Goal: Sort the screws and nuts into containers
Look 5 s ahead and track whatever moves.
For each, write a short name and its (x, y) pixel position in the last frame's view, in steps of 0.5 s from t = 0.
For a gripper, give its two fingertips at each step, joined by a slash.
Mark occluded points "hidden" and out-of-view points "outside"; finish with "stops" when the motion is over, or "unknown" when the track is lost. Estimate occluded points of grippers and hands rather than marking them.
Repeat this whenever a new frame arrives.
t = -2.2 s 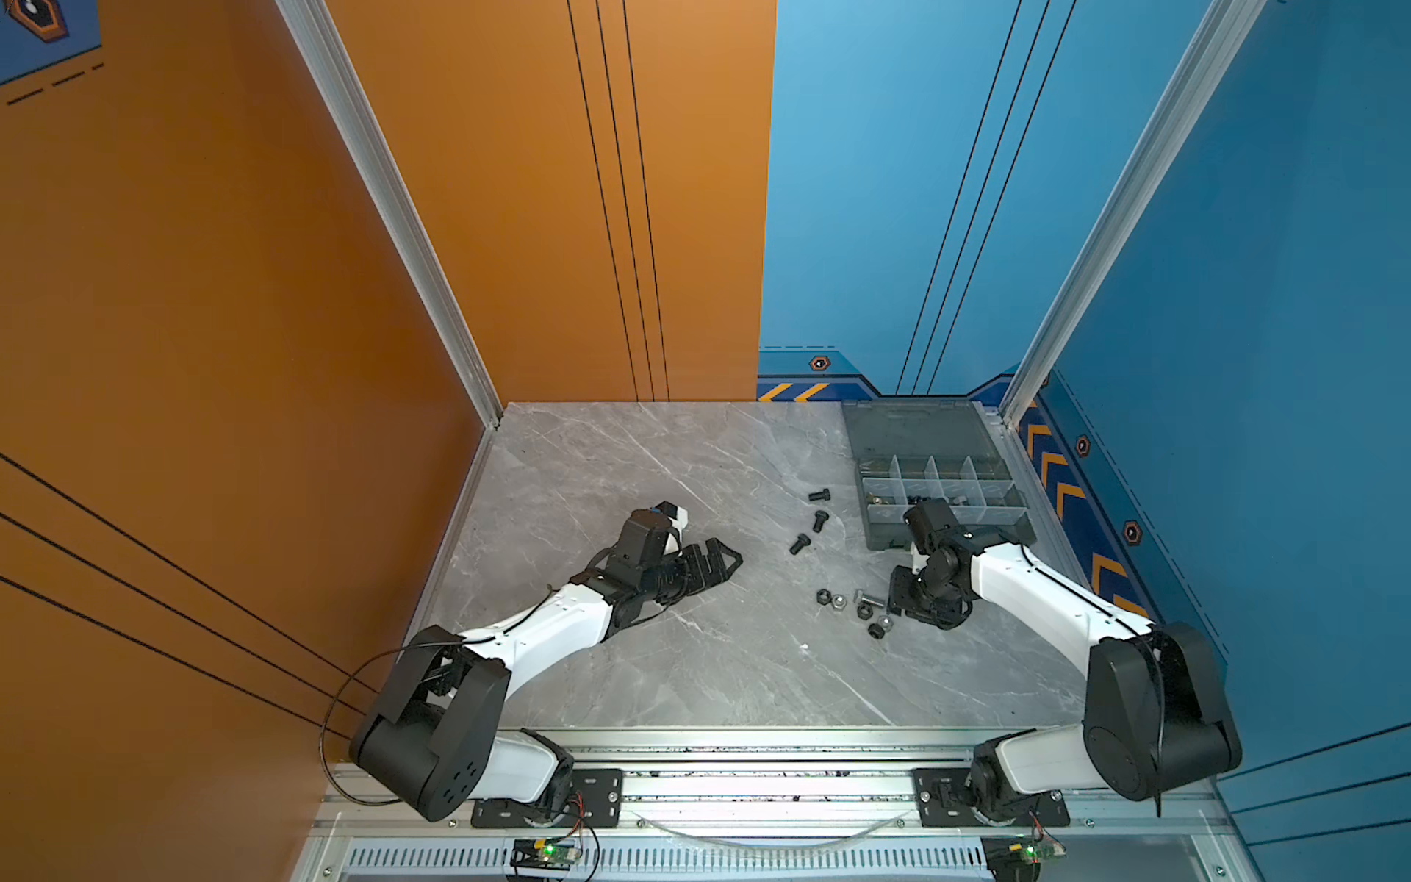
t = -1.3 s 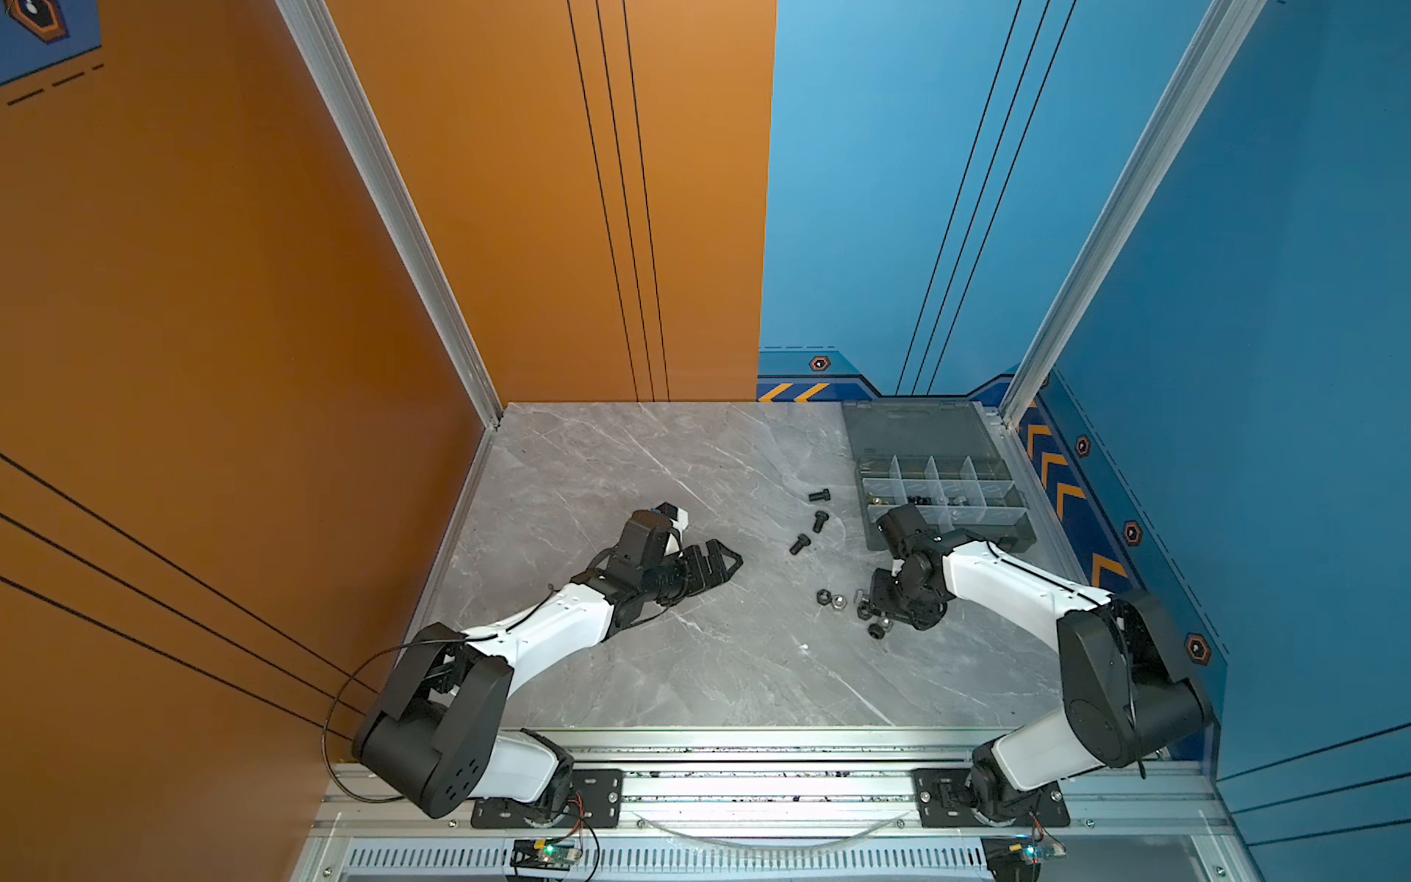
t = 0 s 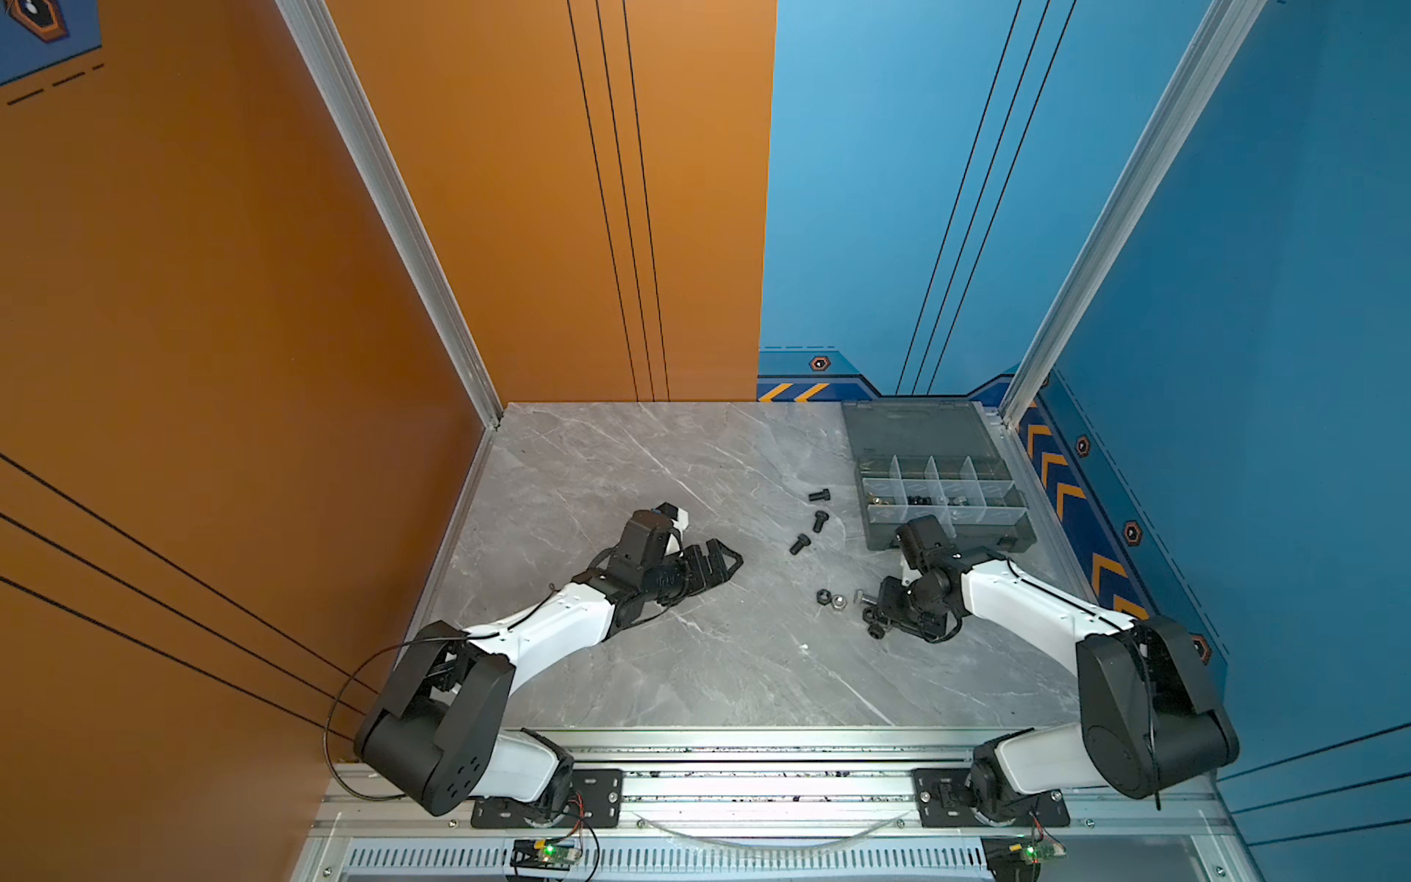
robot's right gripper: (874, 617)/(901, 627) (875, 616)/(901, 627) (881, 622)/(906, 632) (877, 627)/(902, 636) (878, 626)/(901, 634) (881, 618)/(903, 626) (886, 616)/(906, 623) (892, 617)/(904, 621) (899, 611)/(911, 615) (963, 496)/(975, 502) (970, 480)/(979, 486)

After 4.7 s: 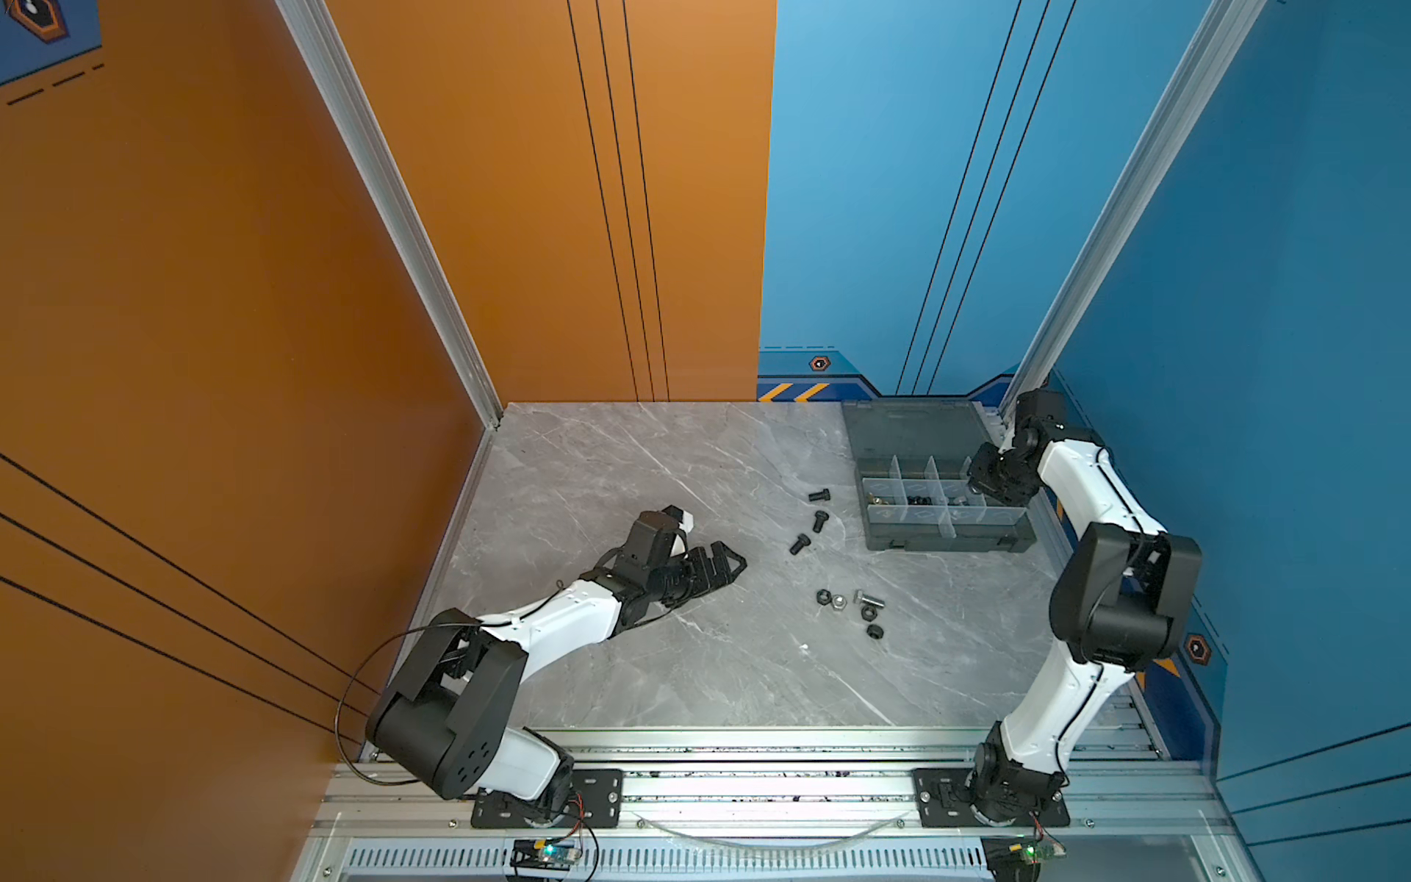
robot's right gripper: (972, 482)/(982, 488) (966, 484)/(975, 490) (960, 476)/(979, 487) (929, 472)/(951, 483) (846, 569)/(871, 575) (835, 607)/(861, 611) (829, 611)/(855, 613) stops

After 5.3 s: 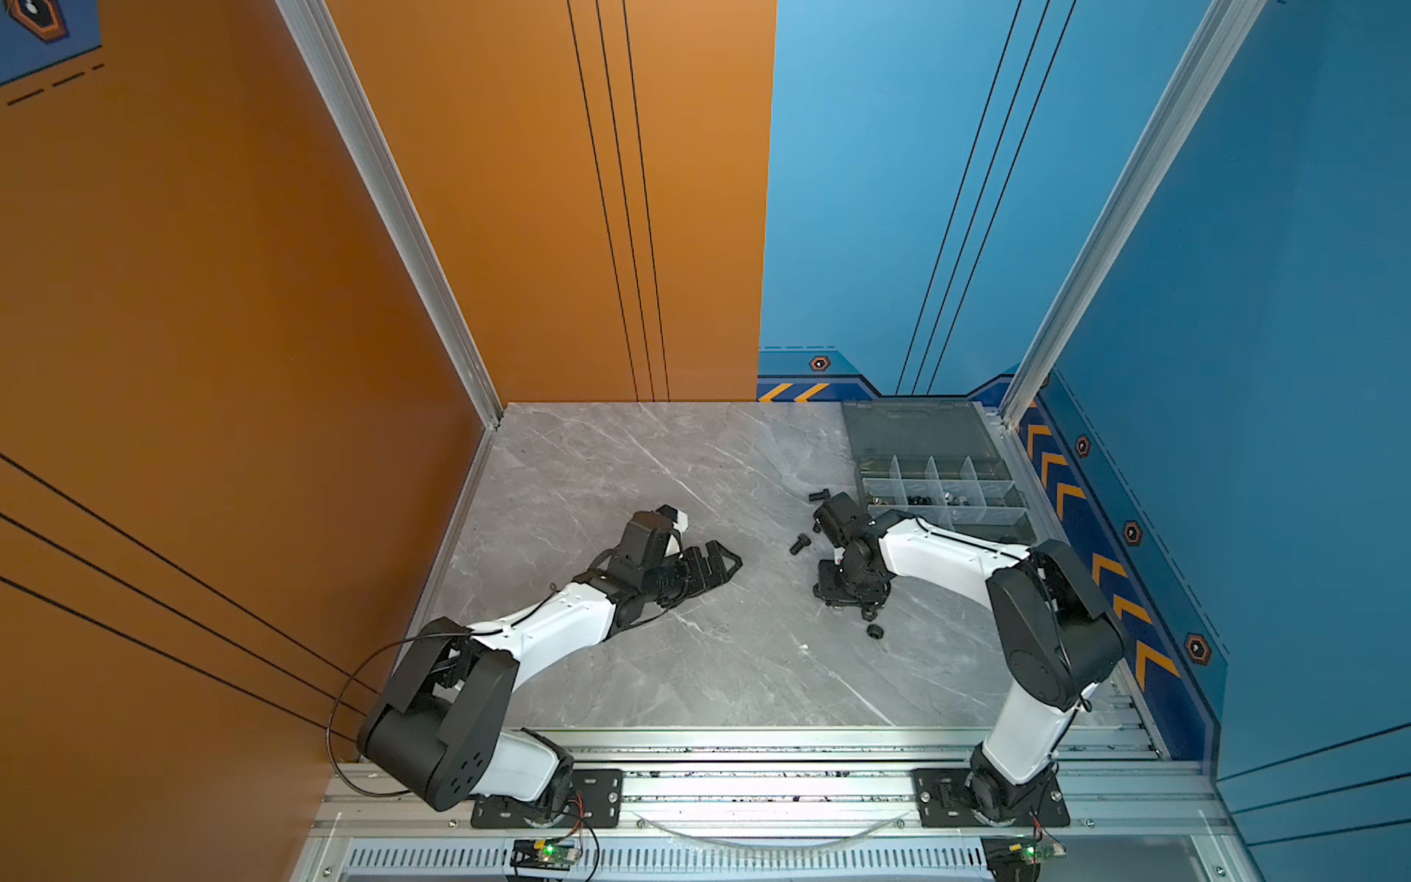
robot's right gripper: (828, 601)/(846, 602) (829, 602)/(845, 602) (832, 602)/(843, 602) (838, 588)/(849, 589) (931, 484)/(941, 489) (967, 476)/(976, 482) (969, 480)/(978, 486) (961, 480)/(978, 491) (945, 493)/(966, 505) (886, 567)/(912, 575) (871, 621)/(901, 627)

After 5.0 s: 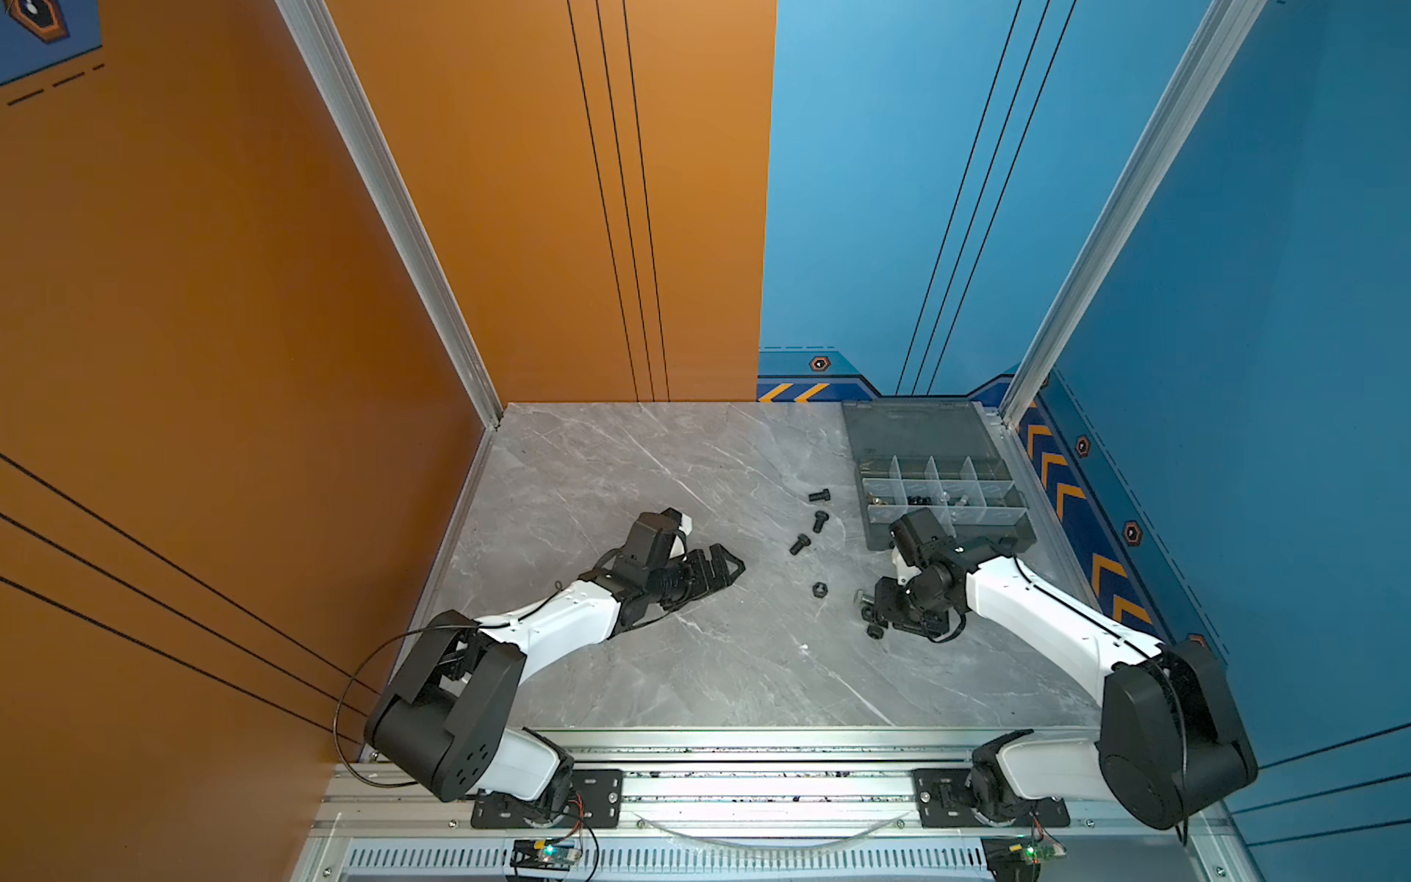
robot's right gripper: (872, 620)/(901, 627) (864, 624)/(893, 631) (864, 626)/(888, 632) (865, 628)/(885, 633) (866, 631)/(885, 636) (866, 634)/(884, 640) (868, 633)/(882, 637) (877, 621)/(890, 624) (968, 514)/(980, 520) (1006, 486)/(1017, 493) (1002, 480)/(1012, 488)

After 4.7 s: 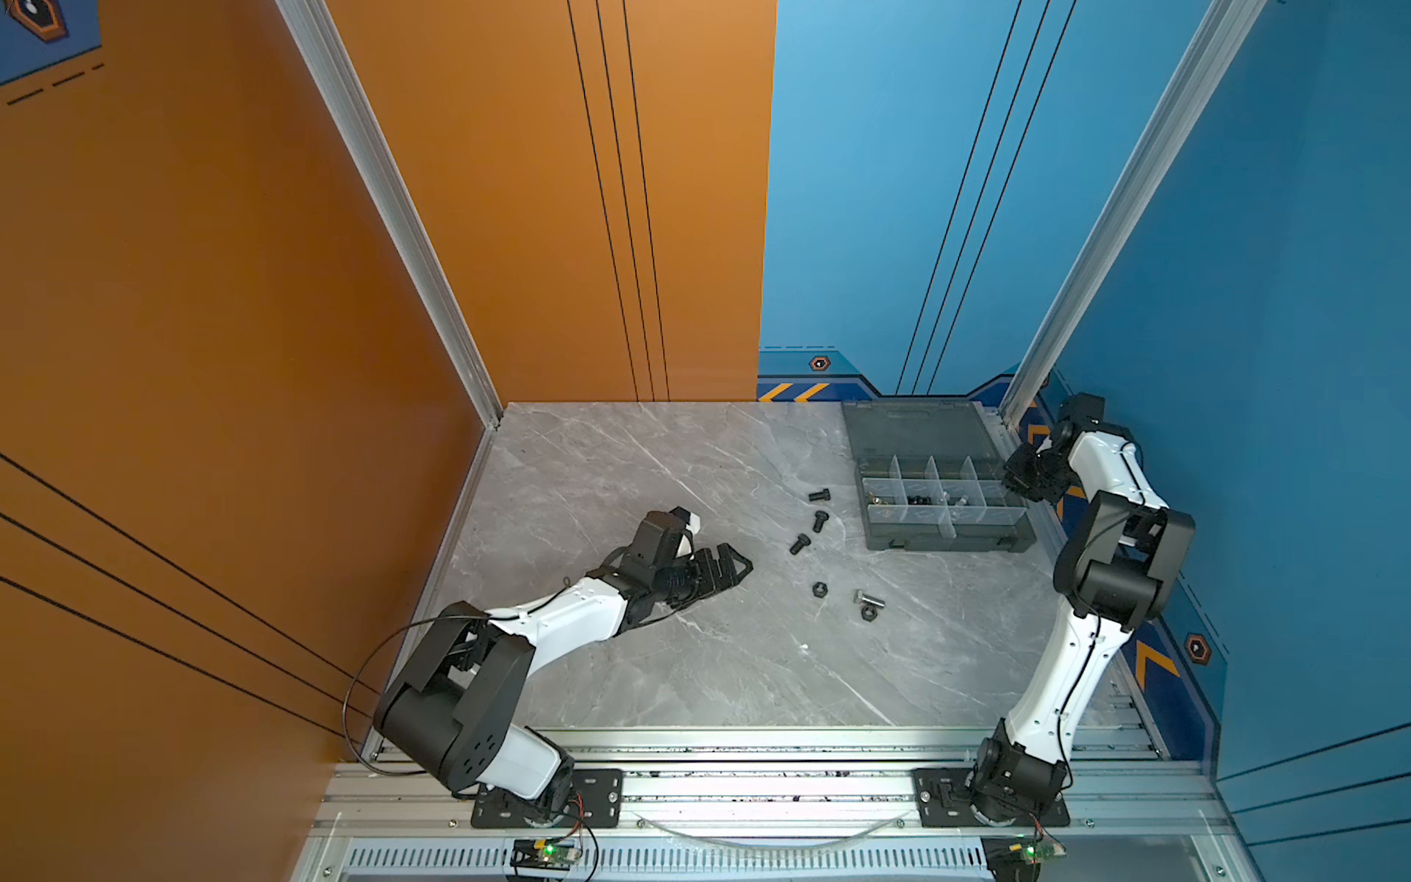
robot's right gripper: (1006, 482)/(1016, 490) (1001, 478)/(1010, 486) (997, 478)/(1006, 486) (995, 483)/(1005, 490) (992, 484)/(1007, 496) (982, 473)/(1002, 486) (891, 564)/(917, 573) (863, 608)/(890, 615) (858, 610)/(884, 616) stops

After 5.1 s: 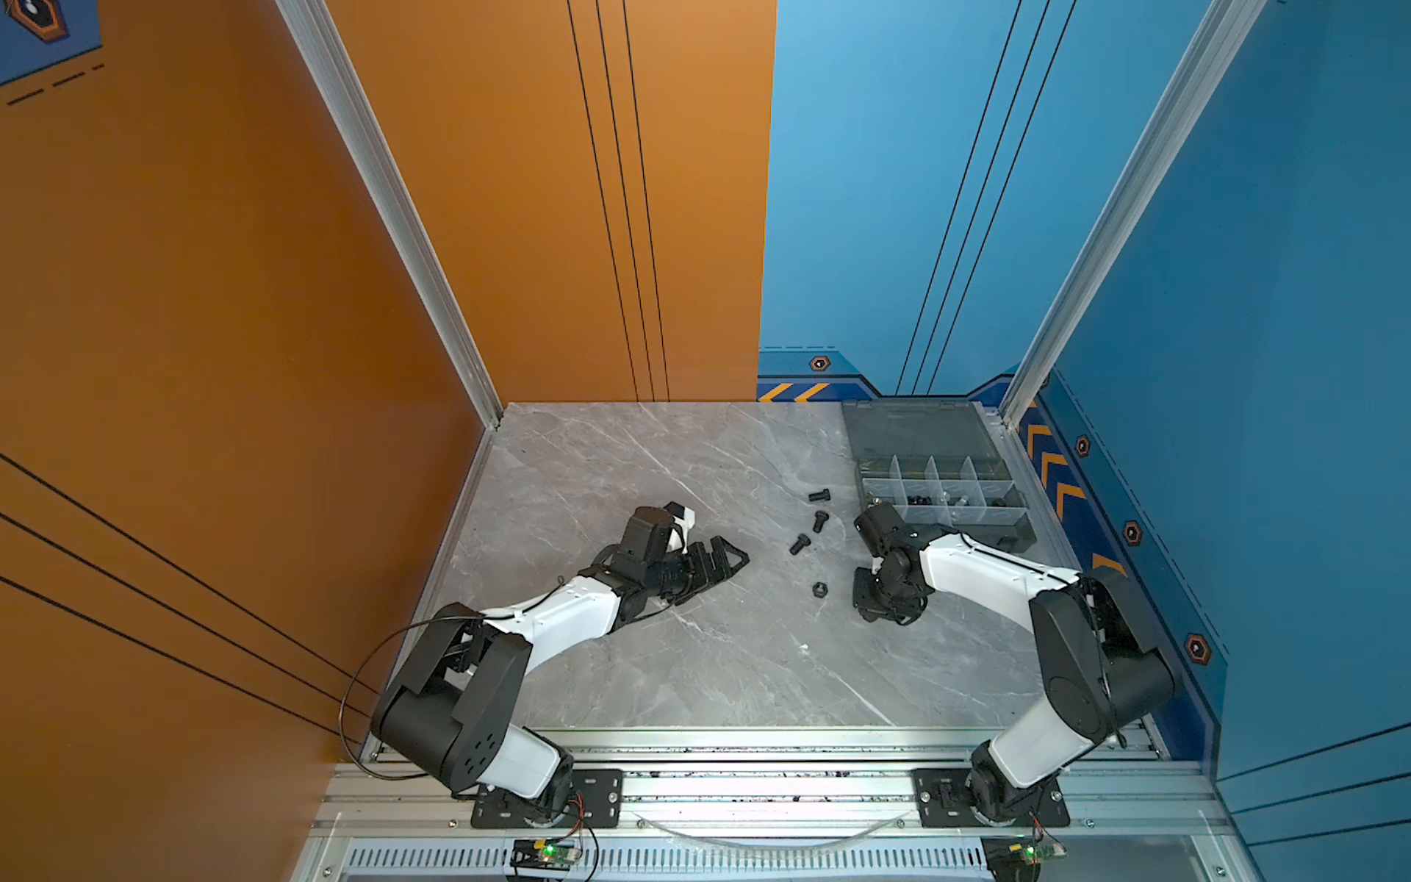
robot's right gripper: (864, 610)/(875, 613) (905, 551)/(916, 554) (979, 497)/(989, 502) (997, 477)/(1006, 482) (998, 477)/(1007, 483) (996, 476)/(1008, 484) (997, 454)/(1015, 467) (905, 517)/(929, 529) (837, 575)/(862, 579) (813, 580)/(838, 581) (804, 583)/(829, 582)

